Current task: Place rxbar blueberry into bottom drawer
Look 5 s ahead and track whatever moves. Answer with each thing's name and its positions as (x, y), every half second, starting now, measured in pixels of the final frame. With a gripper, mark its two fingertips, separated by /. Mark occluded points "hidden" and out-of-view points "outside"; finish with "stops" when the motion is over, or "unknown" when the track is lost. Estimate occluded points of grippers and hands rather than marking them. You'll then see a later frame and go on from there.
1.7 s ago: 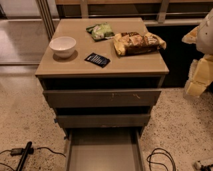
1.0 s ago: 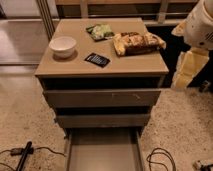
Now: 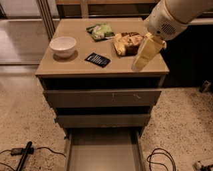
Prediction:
robot gripper with yellow fingers: (135, 69)/(143, 24) (132, 69)/(144, 26) (124, 69)/(136, 28) (111, 66)/(121, 31) (103, 64)/(112, 33) (97, 64)/(106, 35) (93, 66)/(101, 39) (90, 67)/(98, 42) (92, 68)/(100, 44) (92, 68)/(99, 46) (92, 66)/(98, 50)

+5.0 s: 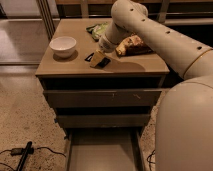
dark blue rxbar blueberry bar: (98, 60) (97, 60) (97, 60) (99, 59) (106, 54) (112, 53) (118, 60) (124, 73) (124, 84) (121, 92) (110, 107)
robot gripper with yellow fingers: (92, 66)/(98, 50) (93, 65)/(97, 53) (93, 63)/(97, 56) (95, 62)/(99, 54) (102, 57)/(106, 49) (108, 57)/(111, 48) (114, 65)/(117, 53) (120, 79)/(123, 65) (121, 89)/(124, 75) (118, 97)/(121, 83) (107, 113)/(110, 100)

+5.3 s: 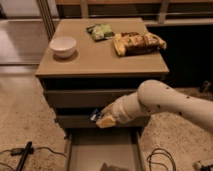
dark blue rxbar blueberry bar: (101, 120) (99, 130) (103, 136) (106, 137) (107, 137) (109, 139) (112, 144) (112, 150) (111, 153) (110, 155) (109, 159)
robot gripper with yellow fingers: (99, 125)/(102, 113) (96, 135)/(99, 122) (99, 141)/(103, 128) (102, 142)/(105, 130) (103, 142)/(106, 130) (105, 143)/(108, 132) (110, 148)/(112, 138) (110, 154)/(112, 143) (109, 157)/(112, 146) (108, 159)/(111, 149) (106, 163)/(109, 153)

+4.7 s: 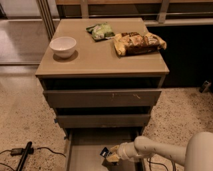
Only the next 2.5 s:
dark blue rxbar blueberry bar: (110, 156) (108, 160) (107, 163) stops
robot gripper with yellow fingers: (108, 160)/(111, 150) (106, 164)/(109, 154) (105, 167)/(108, 157) (104, 168)/(108, 159) stops

